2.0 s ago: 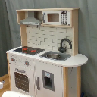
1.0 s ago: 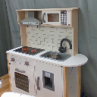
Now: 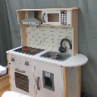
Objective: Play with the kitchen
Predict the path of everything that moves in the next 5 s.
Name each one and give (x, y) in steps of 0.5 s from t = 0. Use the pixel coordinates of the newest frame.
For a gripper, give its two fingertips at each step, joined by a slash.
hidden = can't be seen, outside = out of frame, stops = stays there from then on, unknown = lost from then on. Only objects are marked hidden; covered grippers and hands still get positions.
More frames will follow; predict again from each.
gripper: outside/(6, 66) (1, 58)/(8, 61) (2, 53)/(10, 55) (3, 47)/(11, 49) (5, 42)/(12, 44) (8, 37)/(16, 39) (12, 34)/(19, 35) (14, 31)/(22, 31) (17, 28)/(25, 29) (22, 27)/(30, 28) (27, 26)/(34, 27)

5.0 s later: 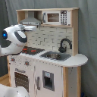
gripper: (27, 26)/(34, 27) (31, 24)/(39, 25) (35, 22)/(42, 22) (38, 22)/(45, 23) (40, 22)/(47, 22) (40, 21)/(47, 21) (43, 21)/(43, 21) (43, 21)/(43, 21) (42, 21)/(42, 21) (41, 21)/(41, 21) (41, 21)/(41, 21)

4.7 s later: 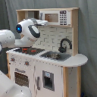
gripper: (41, 21)/(41, 21) (40, 22)/(40, 22) (37, 19)/(37, 19) (29, 16)/(38, 17) (19, 8)/(28, 9) (16, 6)/(25, 7) (15, 6)/(24, 7) (15, 6)/(24, 8) (16, 6)/(24, 9) (15, 7)/(23, 10) (14, 7)/(22, 11)

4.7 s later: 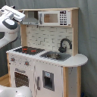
gripper: (15, 7)/(23, 11) (14, 7)/(21, 12) (13, 7)/(20, 13) (12, 8)/(19, 14) (13, 8)/(19, 15) (14, 8)/(20, 16) (16, 8)/(21, 16) (17, 8)/(22, 17) (18, 9)/(22, 18) (19, 10)/(24, 19) (23, 11)/(27, 20)

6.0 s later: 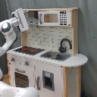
gripper: (29, 13)/(32, 21) (33, 18)/(33, 18) (41, 20)/(41, 20) (43, 20)/(43, 20) (43, 21)/(43, 21) (42, 22)/(42, 22) (43, 22)/(43, 22) (42, 22)/(42, 22) (41, 16)/(41, 26) (33, 17)/(34, 27) (25, 20)/(27, 30)

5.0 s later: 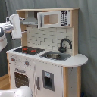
gripper: (25, 20)/(27, 30) (19, 24)/(21, 34) (13, 29)/(16, 38) (9, 32)/(11, 41) (4, 37)/(7, 46) outside/(4, 50) outside/(3, 52) (0, 47)/(5, 53) (1, 50)/(7, 55) (2, 54)/(8, 59) (3, 57)/(9, 62)

